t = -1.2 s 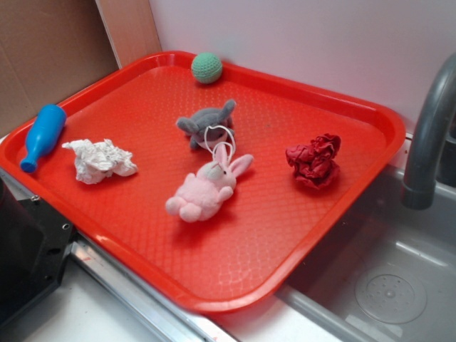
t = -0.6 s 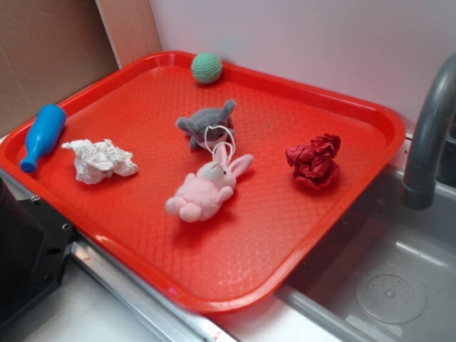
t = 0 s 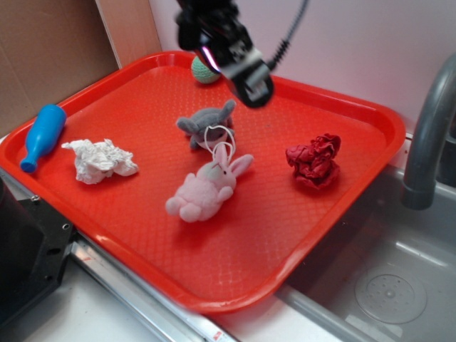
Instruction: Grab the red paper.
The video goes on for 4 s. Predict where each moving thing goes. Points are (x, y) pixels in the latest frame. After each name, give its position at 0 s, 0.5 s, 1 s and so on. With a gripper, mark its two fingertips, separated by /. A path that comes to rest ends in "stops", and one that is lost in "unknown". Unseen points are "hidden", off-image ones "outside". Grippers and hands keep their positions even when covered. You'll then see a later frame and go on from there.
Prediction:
crumpled red paper: (314, 161) (332, 159) (344, 153) (342, 153) (342, 154) (346, 154) (307, 114) (244, 58) (177, 2)
robot's right gripper: (235, 72)/(264, 95) (284, 137)/(308, 165) (314, 148)/(328, 179) (334, 96)/(342, 132) (351, 137)/(354, 174) (345, 159)/(343, 199) (337, 155)/(340, 183) (243, 81)/(253, 103) outside

